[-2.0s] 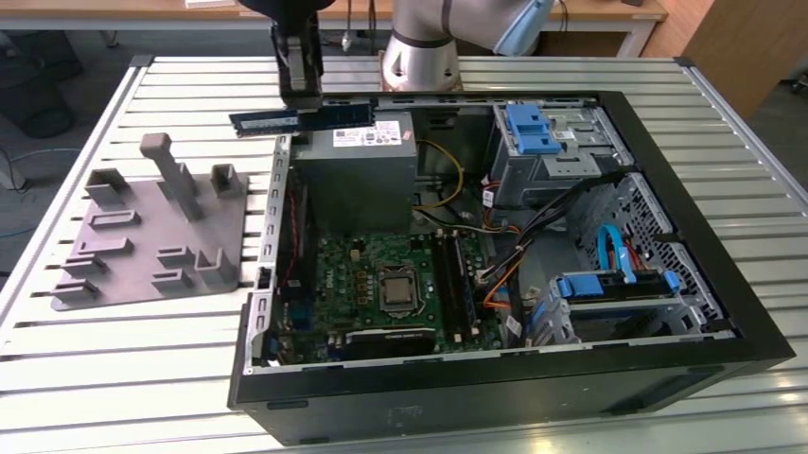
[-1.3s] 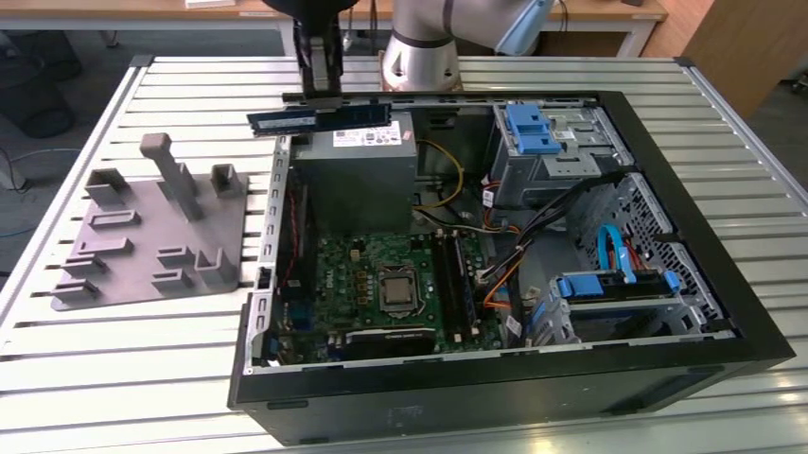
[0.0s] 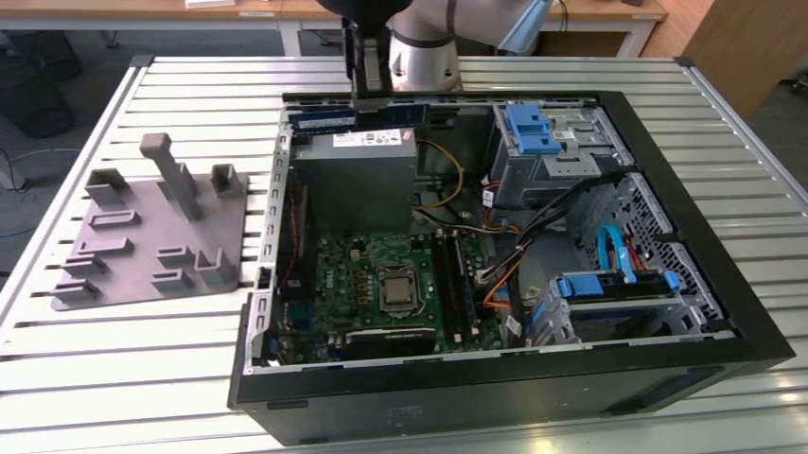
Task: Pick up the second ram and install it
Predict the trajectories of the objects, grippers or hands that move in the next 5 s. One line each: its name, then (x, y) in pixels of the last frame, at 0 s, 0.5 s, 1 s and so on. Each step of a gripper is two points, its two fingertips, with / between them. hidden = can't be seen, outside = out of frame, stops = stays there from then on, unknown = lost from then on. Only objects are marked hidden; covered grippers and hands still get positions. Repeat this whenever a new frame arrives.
blue RAM stick: (359, 120) (372, 120) (384, 120) (395, 120) (404, 121) (413, 121) (422, 122) (430, 122) (436, 123) stops
gripper: (369, 126)/(369, 129) (382, 126)/(382, 129) (392, 126)/(393, 129) (403, 126)/(403, 129) (412, 126)/(413, 129) (422, 126)/(423, 129) (432, 126)/(433, 129) (441, 126)/(442, 129) (441, 126)/(442, 129) (443, 129)/(444, 131) (445, 132)/(446, 135)

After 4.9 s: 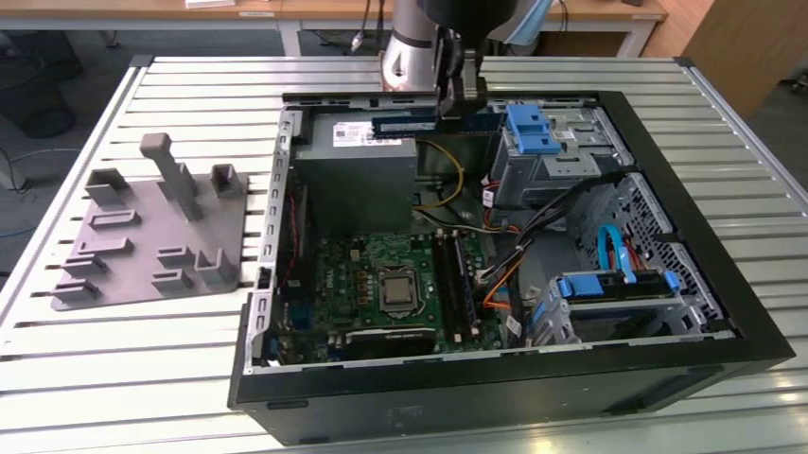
blue RAM stick: (439, 125) (439, 133) (439, 145) (439, 160) (439, 165) (438, 172) (436, 179) (435, 183) (434, 186) (433, 190) (433, 193)
gripper: (445, 131)/(445, 134) (446, 138)/(447, 141) (448, 153)/(448, 156) (448, 164)/(448, 167) (447, 171)/(447, 174) (446, 177)/(446, 180) (445, 182)/(446, 185) (444, 187)/(445, 190) (444, 191)/(444, 194) (443, 194)/(444, 197) (443, 198)/(443, 201)

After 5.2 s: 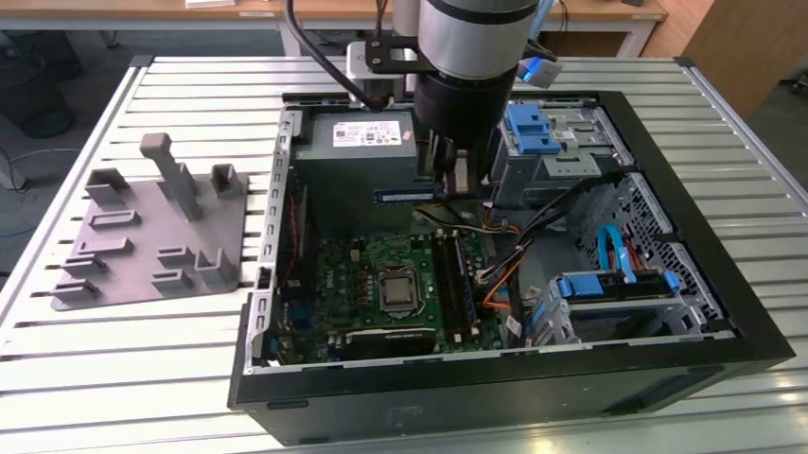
blue RAM stick: (433, 194) (432, 197) (432, 200) (432, 203) (432, 207) (432, 210) (432, 212) (431, 215) (430, 218) (430, 221) (430, 224)
gripper: (443, 199)/(443, 202) (442, 202)/(442, 205) (442, 205)/(442, 208) (441, 209)/(441, 212) (441, 212)/(441, 214) (440, 214)/(441, 217) (440, 217)/(440, 220) (439, 219)/(440, 222) (439, 222)/(439, 225) stops

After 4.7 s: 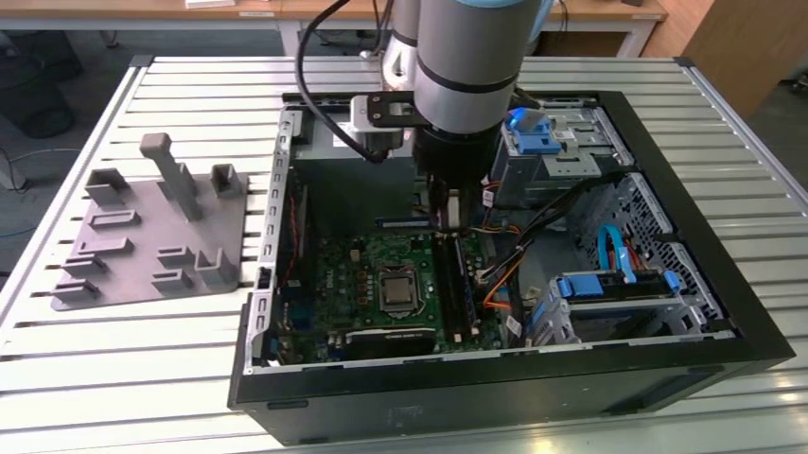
blue RAM stick: (429, 222) (430, 226) (431, 228) (431, 237) (432, 247) stops
gripper: (438, 225)/(439, 228) (438, 228)/(438, 231) (436, 232)/(436, 235) (437, 239)/(437, 241) (437, 250)/(437, 253) stops

